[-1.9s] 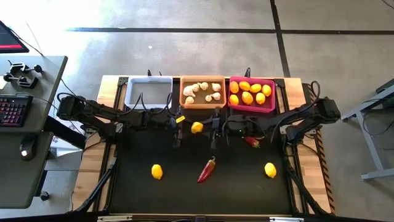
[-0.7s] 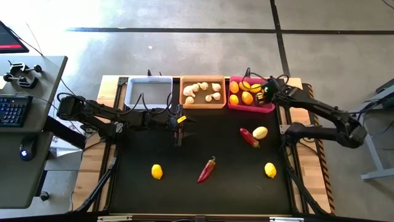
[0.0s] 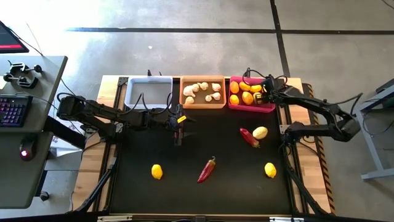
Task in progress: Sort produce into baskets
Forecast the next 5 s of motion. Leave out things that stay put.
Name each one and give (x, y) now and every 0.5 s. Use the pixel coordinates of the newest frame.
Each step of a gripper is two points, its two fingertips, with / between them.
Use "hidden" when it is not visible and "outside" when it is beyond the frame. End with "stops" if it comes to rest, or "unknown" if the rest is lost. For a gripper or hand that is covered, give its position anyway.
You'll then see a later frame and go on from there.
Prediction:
right gripper: (267, 96)/(263, 105) (270, 96)/(264, 107) (265, 96)/(259, 107) (251, 121)/(251, 134) (262, 159)/(273, 164) (263, 164)/(275, 169) (263, 167)/(276, 172) (264, 167)/(276, 172) (265, 167)/(275, 173) (258, 165)/(267, 172) (238, 114)/(240, 123)

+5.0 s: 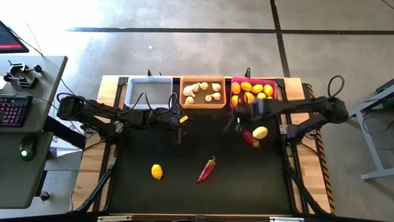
yellow lemon: (157, 171) (157, 171) (157, 171) (157, 171) (157, 171) (157, 171) (157, 171) (157, 171) hidden hidden (186, 151)
left gripper: (193, 120)/(191, 133) (193, 120)/(191, 133) (193, 120)/(191, 133) (192, 121)/(190, 134) (189, 128)/(185, 140) (180, 144)/(172, 154) (171, 159)/(160, 168) (164, 168)/(152, 176) (162, 168)/(152, 175) (169, 165)/(159, 172) (188, 147)/(184, 155)
right gripper: (238, 114)/(240, 123) (240, 90)/(242, 100) (242, 90)/(245, 100) (243, 89)/(245, 100) (237, 99)/(237, 110) (230, 109)/(228, 116) (229, 110)/(226, 118) (228, 110)/(225, 120) (228, 110)/(224, 120) (228, 115)/(226, 124) (226, 118)/(223, 128)

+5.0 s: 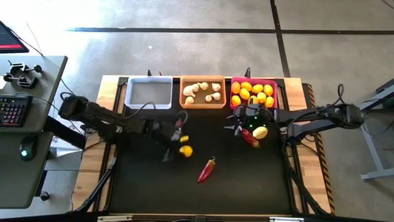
yellow lemon: (186, 151) (201, 120) (203, 117) (206, 120) (207, 118) (218, 103) (236, 91) (244, 93) (244, 97) (244, 99) (244, 101)
left gripper: (188, 147)/(184, 155) (203, 115)/(202, 125) (204, 112)/(203, 121) (207, 115)/(206, 125) (207, 113)/(206, 124) (205, 108)/(206, 121) stops
right gripper: (226, 118)/(223, 128) (213, 109)/(212, 121) (209, 115)/(211, 129) (207, 115)/(208, 127) (208, 113)/(207, 124) (219, 98)/(217, 108) (237, 87)/(235, 96) (245, 89)/(243, 98) (246, 92)/(243, 102) stops

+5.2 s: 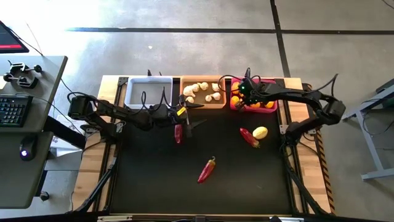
pale yellow lemon: (260, 133) (260, 133) hidden hidden hidden (262, 133) hidden hidden (260, 129) (236, 107) (237, 89)
left gripper: (204, 105)/(207, 120) (204, 105)/(207, 120) (203, 110)/(203, 124) (199, 106)/(198, 118) (196, 103)/(196, 114) (191, 97)/(193, 109) stops
right gripper: (243, 94)/(243, 104) (247, 113)/(248, 125) (256, 127)/(259, 139) (257, 126)/(261, 139) (258, 127)/(261, 137) (257, 124)/(260, 134) (258, 127)/(262, 139) (261, 128)/(264, 139) (258, 124)/(261, 134) (236, 102)/(236, 112) (238, 85)/(236, 94)

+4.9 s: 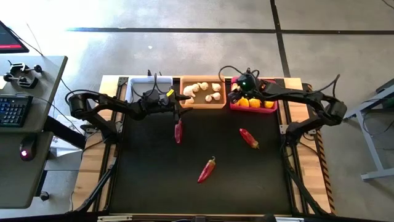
pale yellow lemon: (236, 89) (237, 91) (237, 92) (238, 94) (239, 96) stops
red chili pepper: (179, 131) (179, 131) (179, 131) (179, 131) (179, 131) (179, 131) (179, 131) (179, 131) (178, 129) (174, 123) (170, 117)
left gripper: (191, 97)/(193, 109) (191, 97)/(193, 109) (191, 97)/(193, 109) (191, 97)/(193, 109) (191, 97)/(193, 109) (193, 107)/(191, 118) (185, 133)/(179, 143) (184, 134)/(174, 142) (181, 130)/(175, 135) (177, 124)/(171, 129) (173, 117)/(168, 122)
right gripper: (238, 84)/(236, 94) (239, 86)/(236, 96) (240, 87)/(237, 97) (240, 89)/(237, 99) (240, 88)/(237, 99) (230, 107)/(228, 117) (227, 116)/(230, 125) stops

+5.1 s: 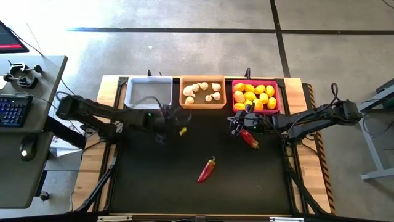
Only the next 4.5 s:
red chili pepper: (169, 116) hidden hidden hidden hidden (155, 91) stops
red chili pepper: (249, 139) (249, 139) (249, 139) (249, 139) (249, 139) (246, 137) (230, 127) (211, 114) (208, 120) (207, 123)
left gripper: (172, 116)/(167, 121) (156, 86)/(155, 92) (156, 87)/(155, 94) (161, 91)/(160, 99) (168, 96)/(168, 106) (176, 102)/(176, 113) (180, 107)/(181, 118) (188, 110)/(189, 121) (201, 116)/(200, 130) (203, 120)/(201, 132)
right gripper: (227, 118)/(231, 126) (227, 118)/(231, 126) (227, 120)/(232, 129) (233, 125)/(236, 133) (243, 131)/(242, 138) (246, 133)/(243, 139) (229, 124)/(228, 130) (209, 111)/(209, 116) (207, 118)/(207, 123) (207, 120)/(207, 125)

